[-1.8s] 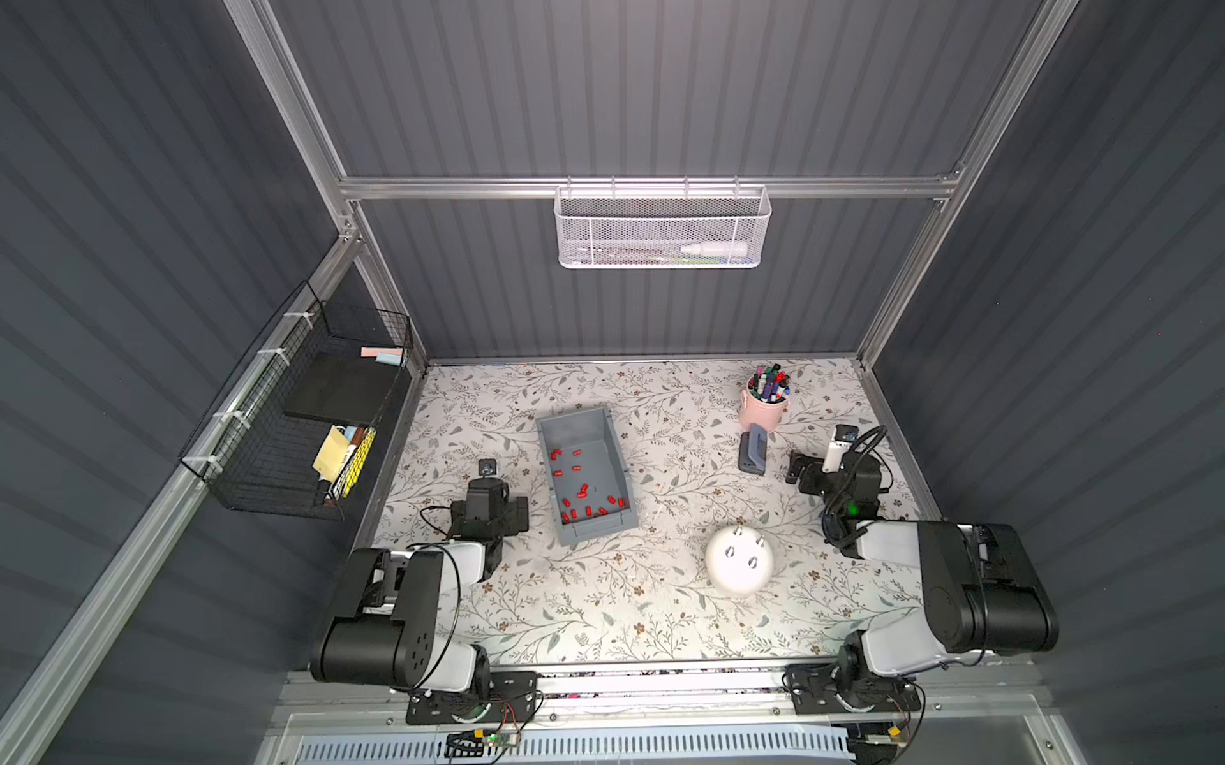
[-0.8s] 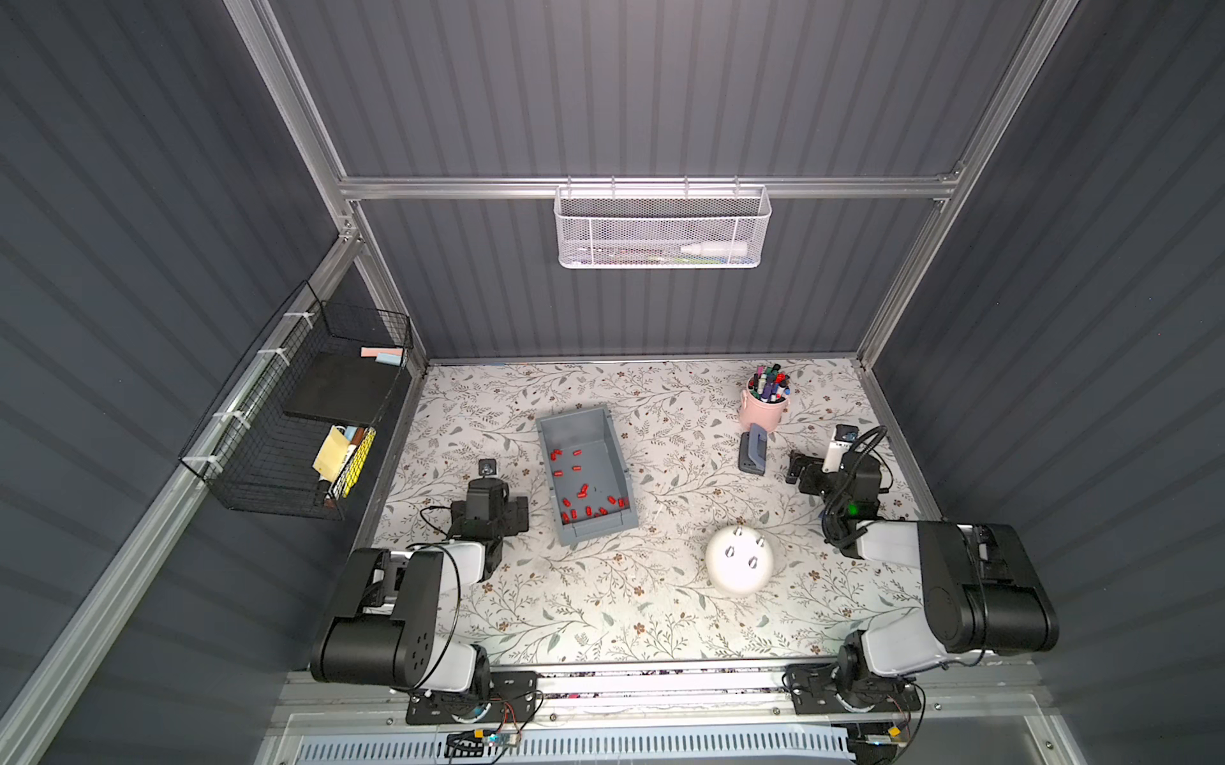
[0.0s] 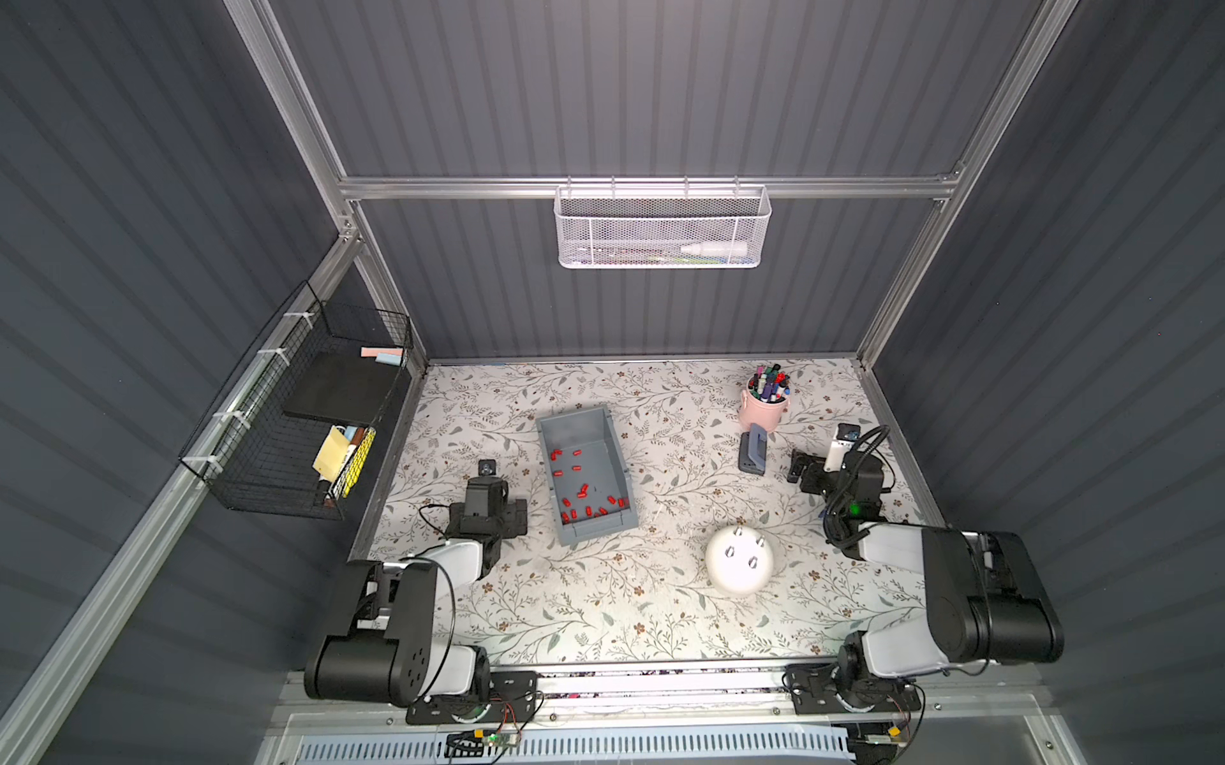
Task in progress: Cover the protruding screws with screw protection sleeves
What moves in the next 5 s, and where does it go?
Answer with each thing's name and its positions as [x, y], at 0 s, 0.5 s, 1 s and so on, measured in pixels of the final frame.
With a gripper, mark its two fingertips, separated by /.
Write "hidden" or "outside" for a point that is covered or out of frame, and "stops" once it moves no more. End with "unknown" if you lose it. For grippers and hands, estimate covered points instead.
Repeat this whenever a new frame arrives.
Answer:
robot's left gripper: [467, 512]/[514, 509] [446, 533]/[497, 534] [447, 544]/[496, 543] [459, 581]/[504, 578] stops
robot's right gripper: [794, 452]/[838, 459] [793, 399]/[834, 405] [657, 402]/[680, 394] [576, 462]/[589, 455] [570, 485]/[579, 480] [576, 485]/[582, 481] [579, 493]/[585, 489] stops

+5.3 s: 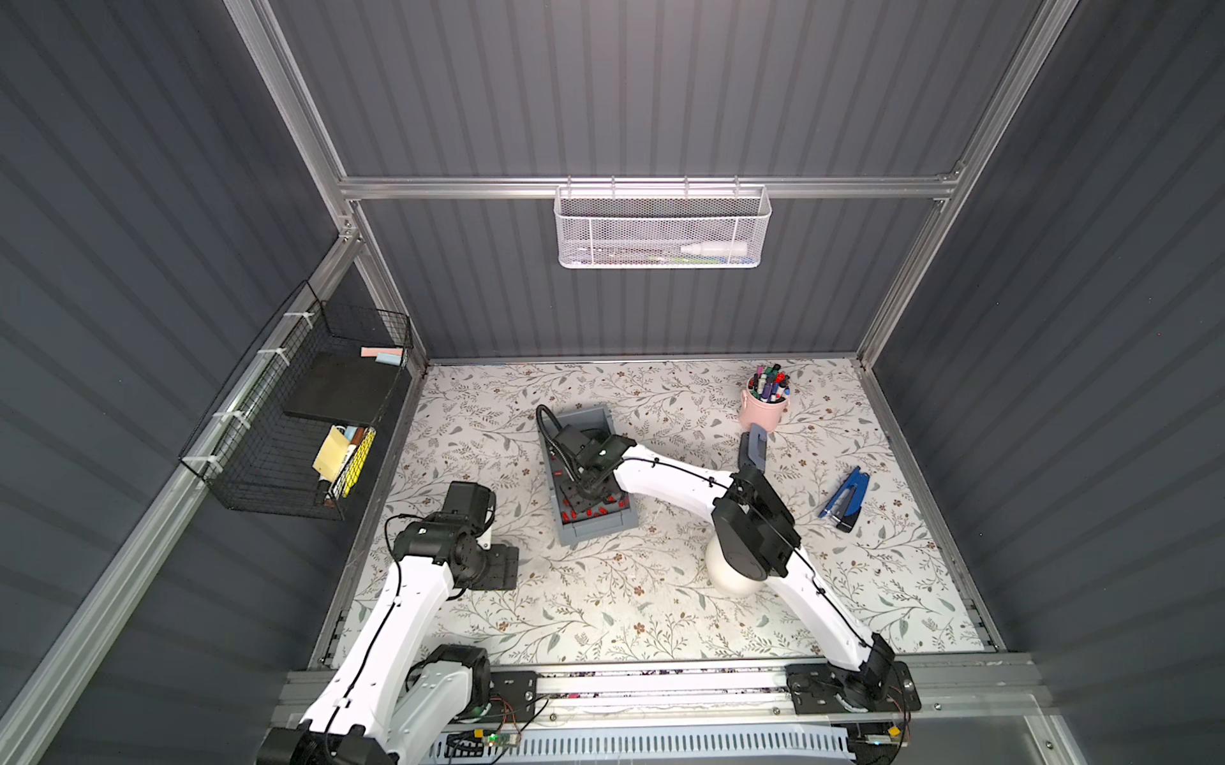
red screw sleeve: hidden hidden hidden hidden hidden [682, 455] [720, 465] [709, 471] [702, 467] [694, 469] [686, 472]
robot's left gripper: [462, 575]/[511, 575] [462, 576]/[511, 575] [461, 574]/[511, 574] [460, 569]/[509, 570] [480, 536]/[525, 538] [561, 509]/[599, 515] [631, 496]/[657, 503] [664, 489]/[679, 497] stops
robot's right gripper: [577, 499]/[585, 495] [578, 498]/[580, 497] [581, 495]/[581, 495] [582, 478]/[582, 478] [612, 464]/[612, 464] [692, 455]/[692, 455] [729, 470]/[729, 470] [713, 472]/[713, 472] [707, 471]/[707, 471] [702, 471]/[702, 471] [693, 473]/[693, 473]

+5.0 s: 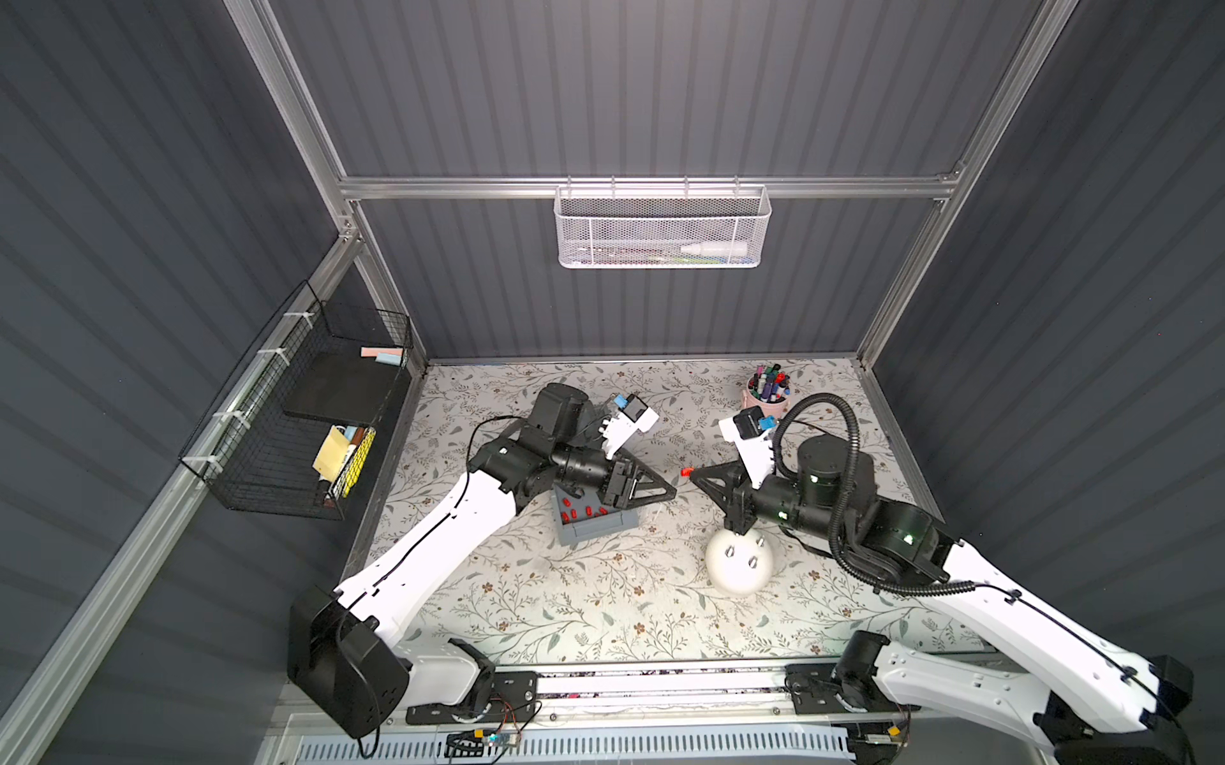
robot's left gripper: [663, 484]/[674, 494] [669, 479]/[675, 485] [673, 477]/[677, 482] [675, 482]/[675, 483] [672, 487]/[673, 488] [667, 479]/[668, 480] [666, 461]/[667, 463] [662, 461]/[662, 463] [662, 465]/[662, 467] stops
robot's right gripper: [692, 474]/[692, 474] [684, 481]/[684, 481] [682, 482]/[682, 482] [682, 482]/[682, 482] [674, 490]/[688, 477] [704, 467]/[717, 451] [697, 460]/[702, 448] [681, 468]/[684, 456] [675, 468]/[677, 459] stops

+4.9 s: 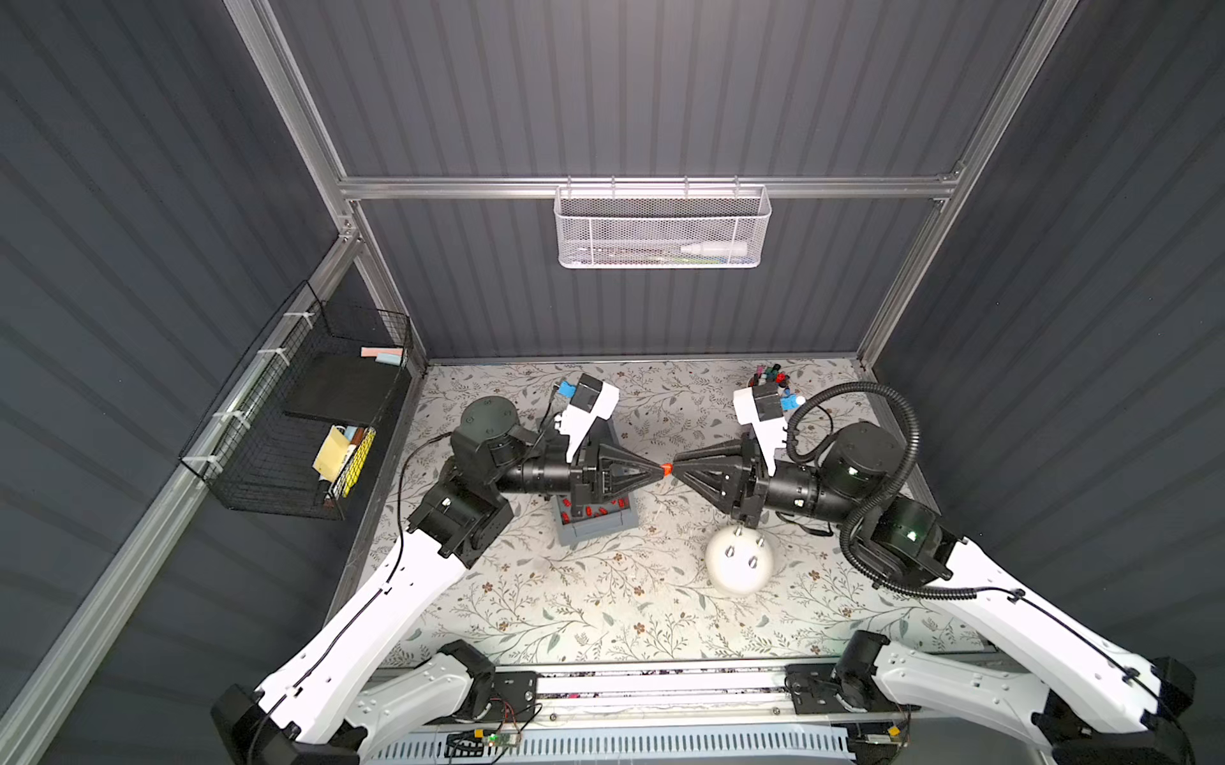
red screw sleeve: [668, 470] [666, 470] [675, 474] [716, 490] [748, 516] hidden hidden hidden hidden hidden hidden
robot's left gripper: [662, 472]/[662, 474] [662, 472]/[662, 474] [651, 471]/[656, 502] [596, 490]/[626, 535] [569, 519]/[599, 562] [567, 520]/[597, 565] [568, 522]/[596, 567] [569, 523]/[597, 568] [569, 523]/[597, 568] [570, 523]/[598, 569] [523, 509]/[559, 542]
robot's right gripper: [673, 467]/[675, 459] [670, 465]/[670, 462] [673, 463]/[673, 463] [728, 486]/[728, 486] [757, 515]/[757, 515] [751, 517]/[751, 517] [746, 519]/[746, 519] [744, 521]/[744, 521] [742, 523]/[742, 523] [734, 528]/[746, 523] [706, 490]/[717, 485]

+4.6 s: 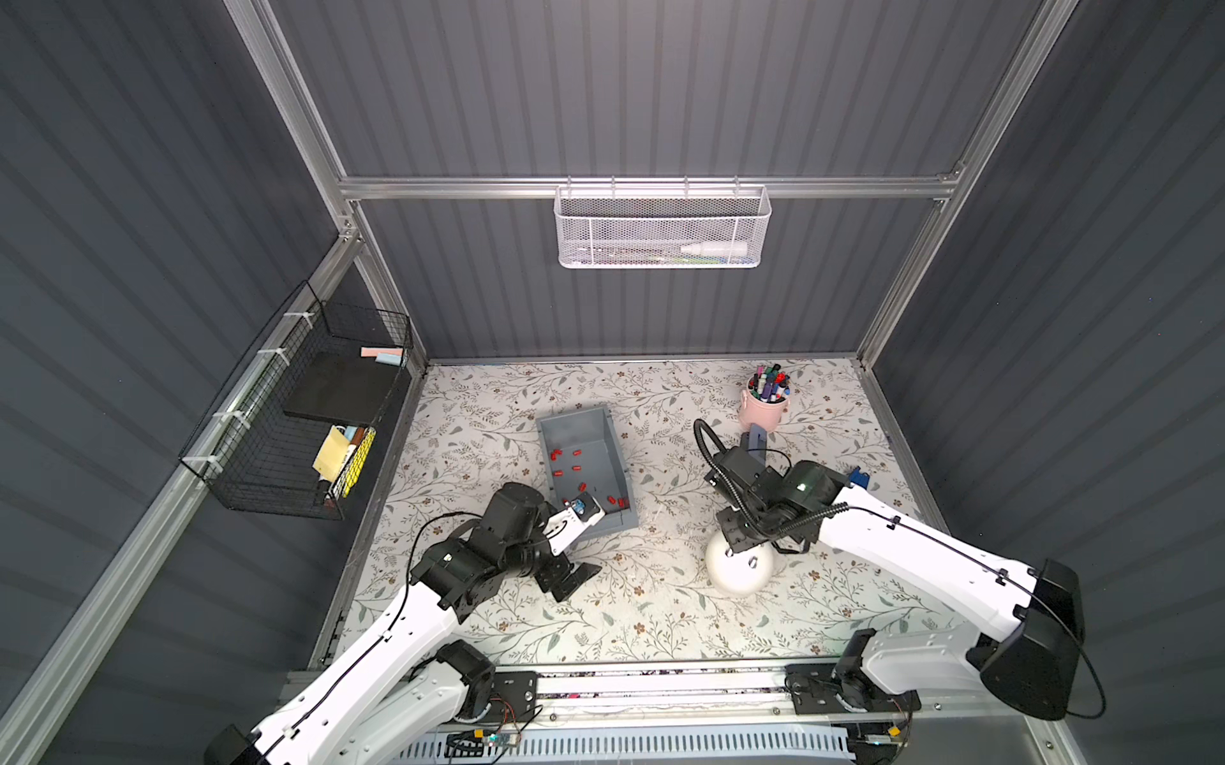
robot's left gripper: [570, 523]/[598, 569] [511, 507]/[548, 535] [488, 518]/[526, 527] stops
robot's right gripper: [735, 528]/[746, 523] [693, 484]/[705, 479] [601, 478]/[609, 473] [572, 481]/[580, 476] [572, 488]/[578, 484] [574, 487]/[580, 484] [575, 492]/[580, 488] [579, 490]/[585, 486] [582, 489]/[586, 486] [585, 487]/[585, 487] [588, 481]/[588, 481]

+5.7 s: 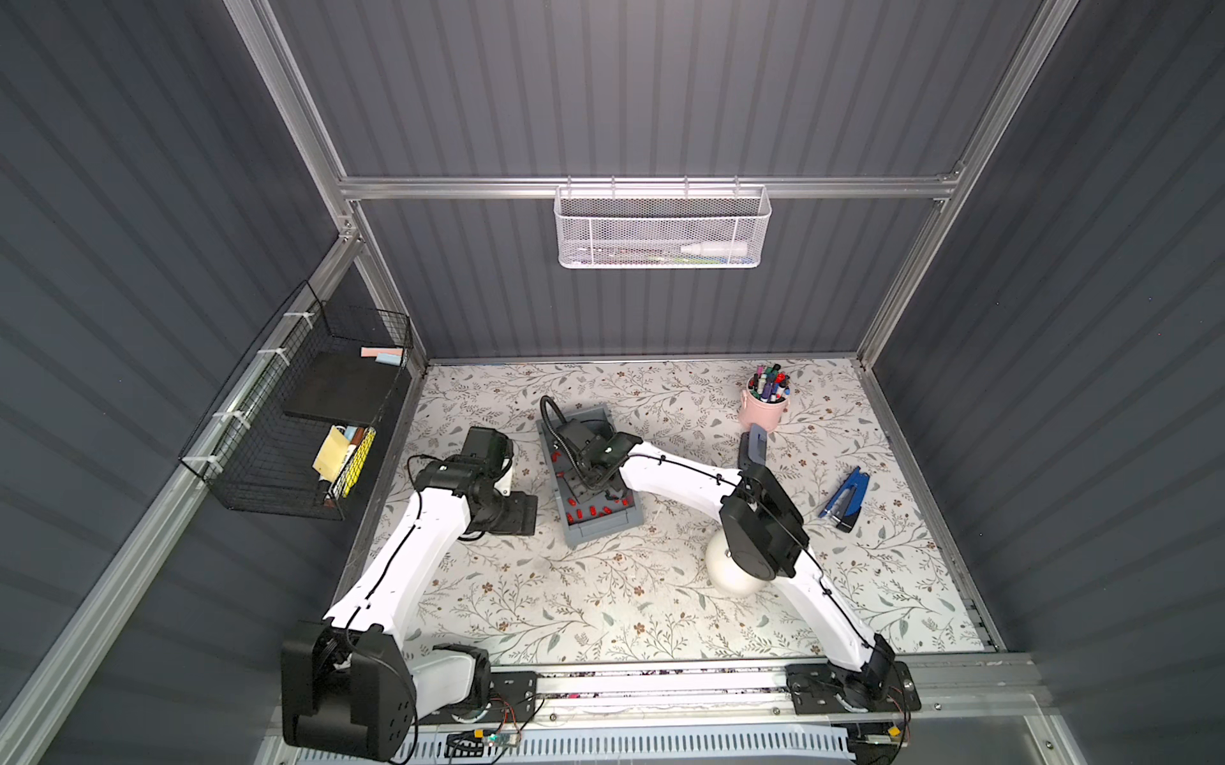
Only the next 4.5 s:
red screw sleeve: hidden hidden hidden hidden hidden hidden [657, 513] [683, 524] stops
robot's left gripper: [487, 523]/[532, 523] [487, 522]/[532, 523] [487, 522]/[532, 523] [487, 523]/[532, 523] [486, 522]/[532, 523] [518, 513]/[557, 522] [635, 481]/[635, 494] [663, 508]/[662, 519] [669, 513]/[666, 524] [666, 524]/[663, 533]
robot's right gripper: [580, 483]/[590, 478] [583, 484]/[592, 478] [588, 486]/[593, 483] [591, 486]/[593, 485] [593, 479]/[593, 479] [607, 494]/[607, 494] [661, 516]/[661, 516] [687, 528]/[687, 528] stops

